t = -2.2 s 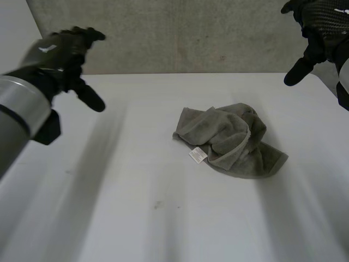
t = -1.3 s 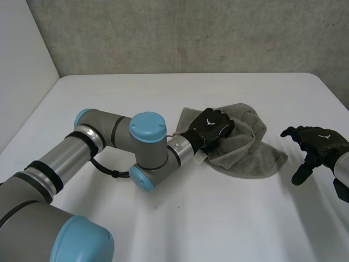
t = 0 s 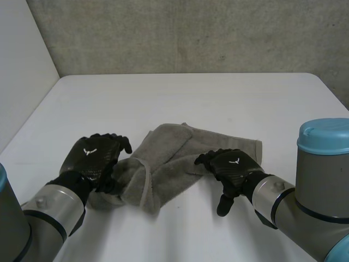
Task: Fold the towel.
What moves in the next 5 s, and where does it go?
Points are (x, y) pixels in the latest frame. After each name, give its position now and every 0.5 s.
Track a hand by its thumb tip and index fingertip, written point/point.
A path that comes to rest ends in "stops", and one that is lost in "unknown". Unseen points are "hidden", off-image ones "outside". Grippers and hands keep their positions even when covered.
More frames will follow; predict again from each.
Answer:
gray towel: (170, 163) (169, 159) (167, 155) (167, 146) (169, 135) (168, 153) (164, 152) (165, 153) (181, 160) (197, 168) (201, 168)
left robot hand: (117, 189)/(129, 151) (111, 162)/(122, 135) (105, 136)/(115, 118) (101, 122)/(110, 110) (102, 130)/(109, 118) (106, 144)/(113, 134) (96, 141)/(101, 132) (99, 149)/(105, 139) (105, 161)/(111, 152) (111, 174)/(117, 165) (113, 170)/(119, 161)
right robot hand: (221, 213)/(196, 163) (191, 209)/(172, 163) (160, 204)/(148, 163) (166, 162)/(156, 134) (216, 97)/(203, 81) (231, 149)/(214, 114) (230, 175)/(220, 145) (217, 163)/(210, 136) (242, 170)/(228, 147) (266, 177)/(246, 159) (273, 188)/(252, 151)

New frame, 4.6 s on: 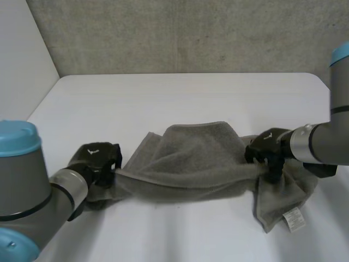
gray towel: (201, 169) (201, 167) (202, 166) (202, 166) (192, 162) (184, 99) (178, 86) (177, 137) (179, 138) (179, 137) (179, 134)
left robot hand: (112, 176)/(118, 168) (113, 168)/(119, 159) (111, 164)/(116, 154) (110, 165)/(115, 156) (109, 163)/(114, 154) (89, 76)/(93, 66) (87, 79)/(91, 69) (103, 177)/(108, 165) (100, 170)/(105, 159) (98, 169)/(103, 158) (96, 170)/(101, 159)
right robot hand: (271, 178)/(249, 161) (273, 190)/(253, 148) (275, 202)/(259, 163) (265, 209)/(252, 171) (268, 172)/(257, 151) (284, 78)/(274, 63) (285, 74)/(276, 61) (271, 169)/(257, 149) (270, 180)/(255, 149) (269, 173)/(262, 154) (275, 156)/(270, 146)

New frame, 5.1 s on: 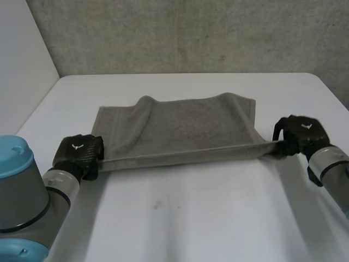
gray towel: (179, 132) (179, 140) (178, 142) (178, 142) (180, 137) (183, 119) (187, 79) (190, 39) (186, 58) (176, 118) (174, 129)
left robot hand: (96, 170)/(101, 159) (95, 172)/(101, 162) (100, 194)/(110, 156) (92, 209)/(105, 170) (95, 179)/(104, 157) (96, 144)/(101, 133) (91, 104)/(97, 93) (86, 64)/(92, 52) (86, 85)/(92, 74) (89, 147)/(95, 136) (90, 160)/(96, 149)
right robot hand: (279, 150)/(275, 140) (268, 176)/(262, 165) (280, 156)/(274, 147) (281, 158)/(275, 150) (283, 153)/(276, 144) (286, 133)/(278, 124) (289, 93)/(282, 83) (293, 53)/(285, 42) (285, 78)/(277, 65) (270, 146)/(261, 129) (268, 160)/(257, 140)

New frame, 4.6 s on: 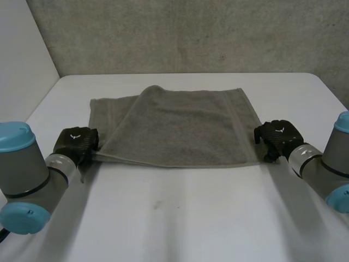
gray towel: (174, 129) (174, 129) (174, 129) (174, 129) (174, 129) (172, 128) (176, 134) (185, 141) (191, 165) (194, 158) (197, 145)
left robot hand: (90, 159)/(96, 148) (90, 160)/(96, 149) (90, 160)/(96, 149) (91, 160)/(97, 149) (91, 160)/(97, 149) (92, 162)/(98, 152) (94, 169)/(99, 159) (89, 177)/(94, 167) (71, 200)/(77, 189) (86, 149)/(93, 137) (107, 123)/(113, 112)
right robot hand: (267, 159)/(257, 142) (268, 160)/(257, 140) (270, 161)/(256, 137) (270, 166)/(256, 140) (267, 160)/(256, 138) (262, 140)/(256, 130) (276, 145)/(269, 135) (300, 157)/(290, 145) (318, 193)/(303, 180) (305, 162)/(295, 149) (295, 133)/(291, 121)

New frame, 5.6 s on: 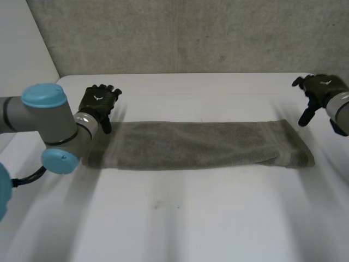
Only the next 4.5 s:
gray towel: (197, 145) (197, 145) (221, 147) (224, 150) (209, 152) (205, 151) (195, 150) (182, 152) stops
left robot hand: (108, 132)/(121, 92) (103, 158)/(114, 111) (104, 174)/(114, 125) (104, 173)/(113, 123) (116, 162)/(126, 111) (141, 151)/(154, 98) (135, 157)/(147, 102) (132, 159)/(140, 105) (160, 152)/(166, 101) (153, 144)/(158, 91)
right robot hand: (302, 124)/(293, 85) (303, 153)/(293, 124) (327, 156)/(325, 139) (263, 145)/(258, 130) (204, 149)/(189, 122) (248, 156)/(235, 124) (222, 158)/(214, 146) (178, 163)/(164, 140) (206, 144)/(192, 99) (212, 127)/(198, 80)

